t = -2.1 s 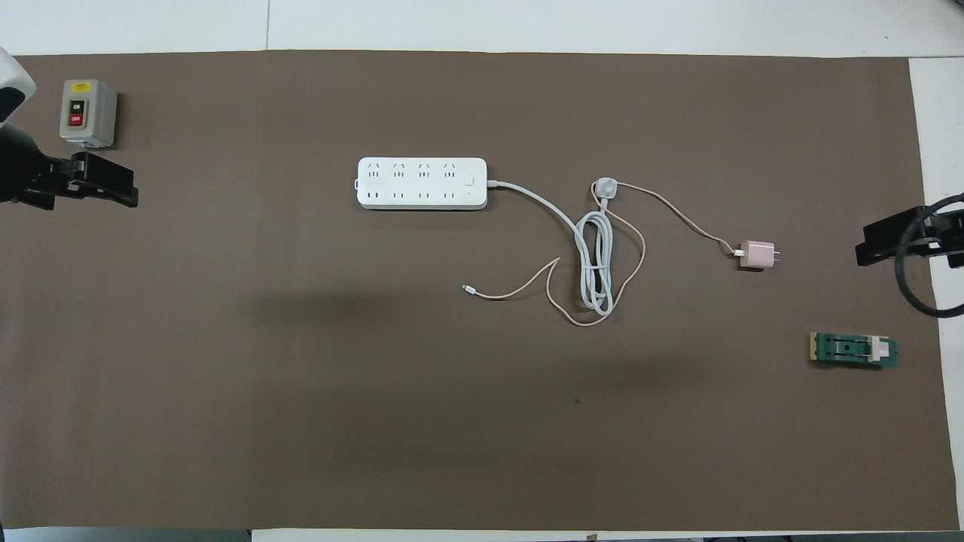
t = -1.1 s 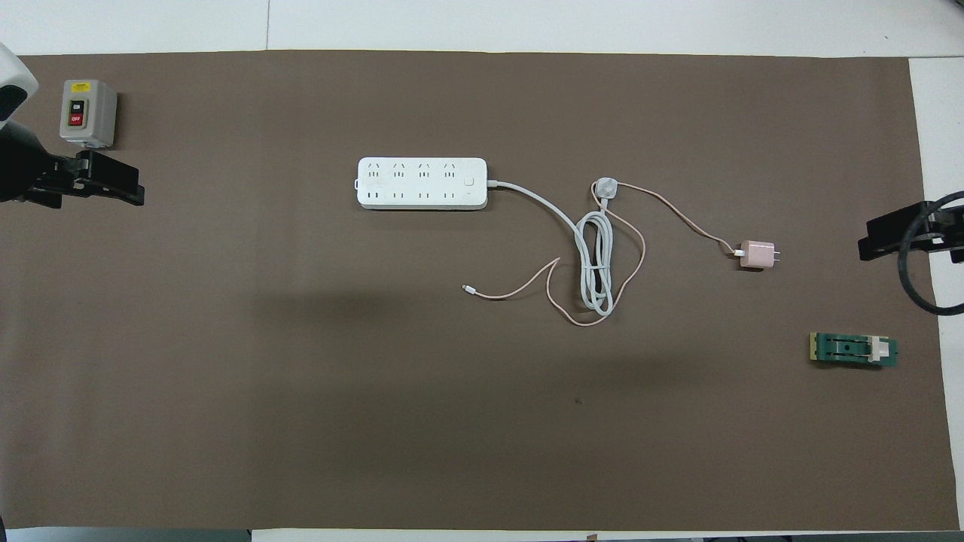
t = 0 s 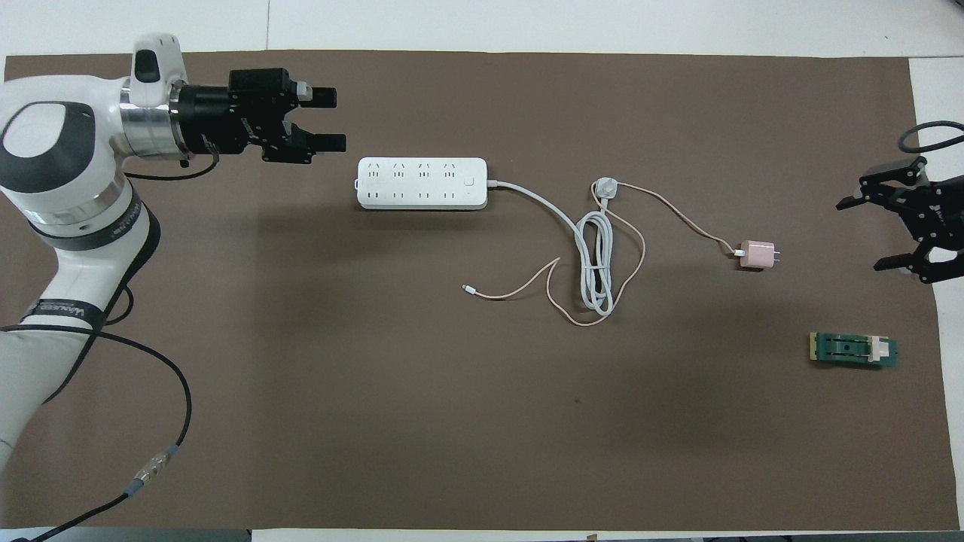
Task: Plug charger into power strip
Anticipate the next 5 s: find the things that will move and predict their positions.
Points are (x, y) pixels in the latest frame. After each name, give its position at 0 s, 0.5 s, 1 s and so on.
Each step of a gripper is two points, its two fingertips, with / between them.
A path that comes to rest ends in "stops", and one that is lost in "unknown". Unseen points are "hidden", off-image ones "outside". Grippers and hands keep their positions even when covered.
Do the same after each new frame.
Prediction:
pink charger with cable: (758, 254) (758, 254) (758, 254) (758, 254) (758, 254) (758, 254) (758, 254) (754, 250) (748, 242) (718, 211) (584, 188)
robot's left gripper: (333, 99)/(342, 141) (339, 177)/(355, 207) (333, 231)/(351, 252) (372, 205)/(388, 228) (418, 166)/(427, 191) (408, 136)/(419, 169) (408, 141)/(417, 173) (409, 144)/(417, 176) (413, 149)/(419, 179) (409, 148)/(416, 177) (400, 145)/(407, 174)
robot's right gripper: (880, 262)/(844, 206) (810, 258)/(798, 198) (769, 261)/(772, 203) (777, 261)/(774, 206) (775, 272)/(770, 220) (770, 280)/(765, 228) (768, 283)/(763, 232) (759, 275)/(756, 246) (753, 255)/(751, 228) (706, 219)/(703, 187) (565, 195)/(564, 161)

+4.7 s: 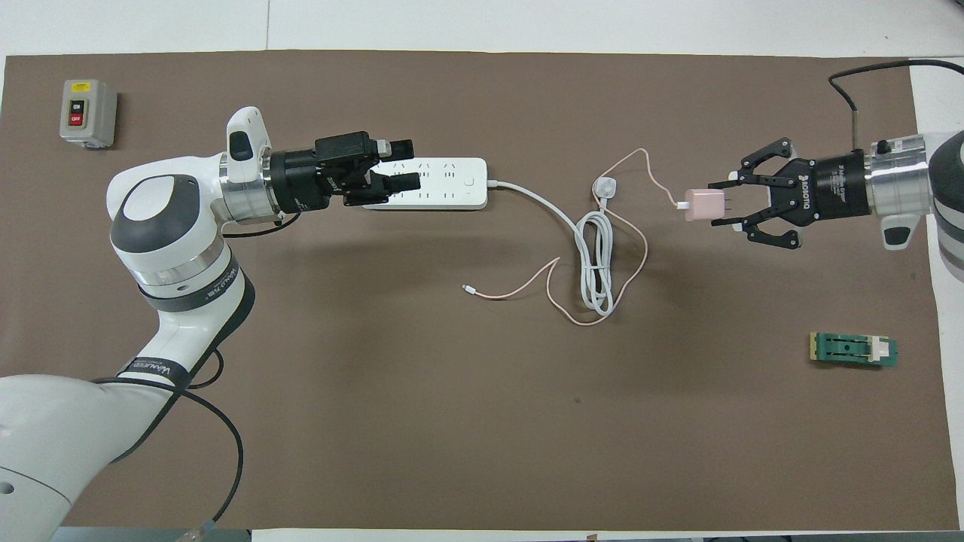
pink charger with cable: (705, 203) (507, 178) (461, 169) (446, 177) (435, 184) (435, 184) (435, 184) (436, 184) (437, 184) (431, 184) (404, 176)
robot's left gripper: (405, 146)/(412, 175) (407, 149)/(413, 178) (417, 165)/(420, 181) (419, 173)/(420, 177) (421, 175)/(421, 171) (426, 178)/(426, 173) (430, 181)/(430, 176) (435, 183)/(434, 179) (438, 183)/(438, 183) (437, 185)/(437, 185) (398, 169)/(396, 171)
robot's right gripper: (649, 207)/(646, 174) (514, 198)/(514, 163) (468, 187)/(468, 154) (448, 199)/(446, 166) (447, 201)/(445, 168) (448, 201)/(446, 168) (448, 201)/(446, 168) (449, 200)/(447, 167) (449, 201)/(447, 168) (461, 213)/(456, 156) (515, 213)/(497, 150)

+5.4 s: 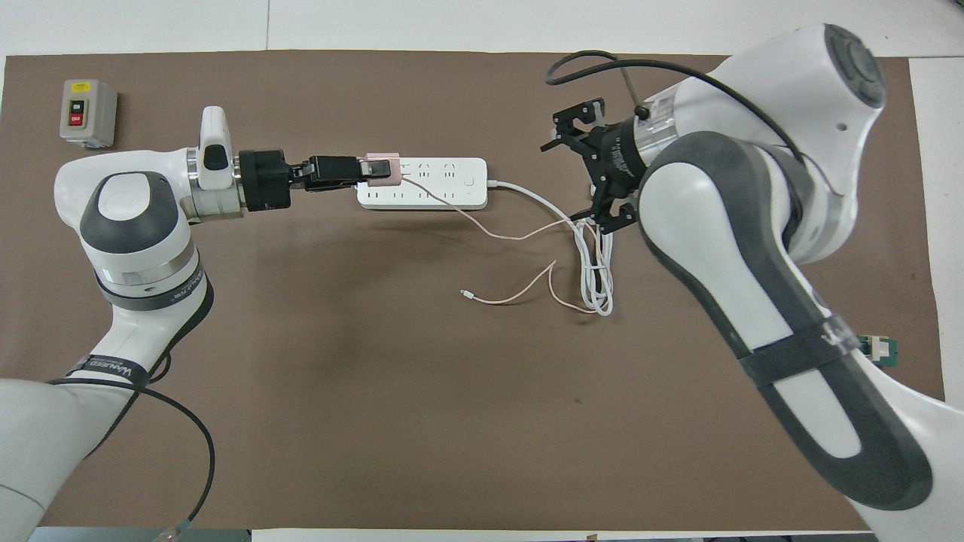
pink charger with cable: (384, 169) (273, 186) (164, 201) (130, 193) hidden (5, 215) (188, 164) (295, 158) (321, 160) (333, 164) (350, 190)
robot's left gripper: (358, 170)/(351, 176) (239, 185)/(225, 196) (169, 199)/(149, 206) (131, 189)/(109, 198) outside outside (207, 153)/(193, 176) (315, 153)/(312, 176) (315, 151)/(316, 174) (351, 164)/(355, 185) (356, 198)/(360, 218)
robot's right gripper: (668, 215)/(628, 160) (908, 255)/(823, 225) outside/(882, 242) outside/(899, 242) outside/(884, 235) (950, 236)/(869, 244) (955, 246)/(873, 254) stops

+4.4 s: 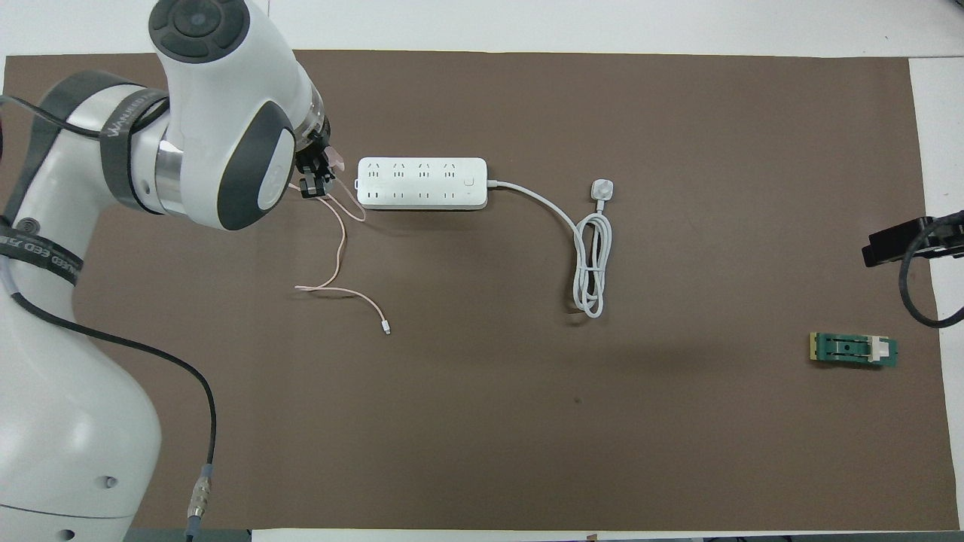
pink charger with cable: (331, 161) (348, 187) (364, 209) (369, 205) (370, 204) (371, 199) (373, 196) stops
robot's left gripper: (344, 159)/(348, 180) (357, 195)/(361, 215) (357, 197)/(361, 218) (363, 196)/(367, 215) (364, 190)/(367, 210) (367, 189)/(368, 209) (369, 184)/(370, 204) stops

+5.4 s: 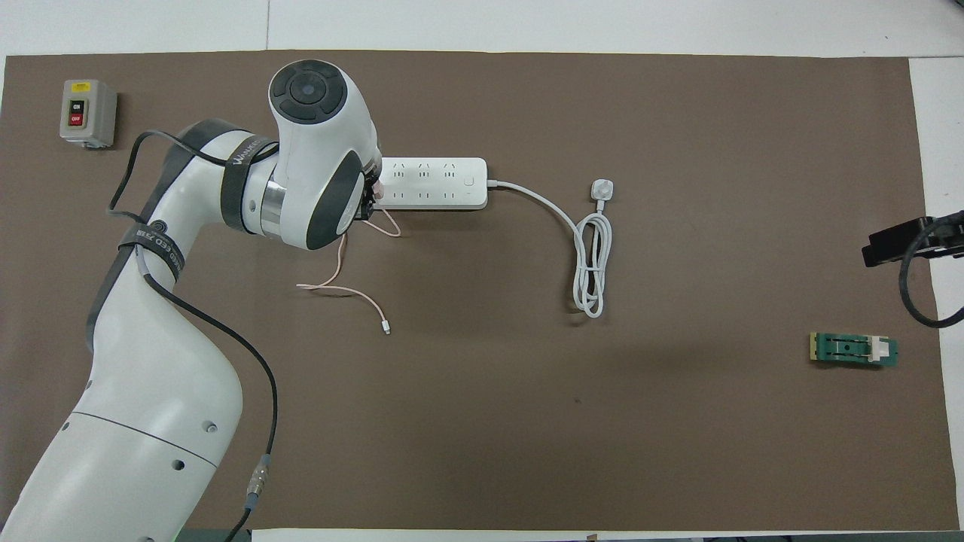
robot's left gripper: (369, 179)/(369, 198) (369, 180)/(369, 199) (369, 181)/(369, 200) (371, 183)/(370, 202) (371, 183)/(370, 202) (372, 171)/(372, 201) (310, 124)/(303, 191) (192, 125)/(134, 177) (60, 183)/outside (60, 270)/outside (89, 239)/(5, 259)

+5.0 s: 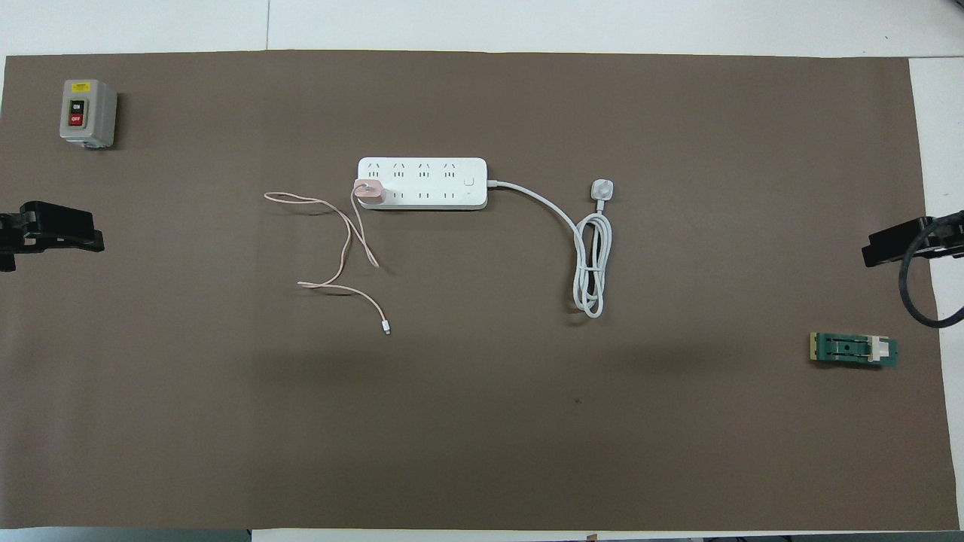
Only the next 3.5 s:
robot's left gripper: (91, 240)/(7, 260) (55, 229)/outside (96, 262)/(7, 278) (106, 261)/(19, 274) (125, 246)/(40, 257) (132, 240)/(50, 251) (128, 241)/(45, 252) (125, 239)/(41, 250)

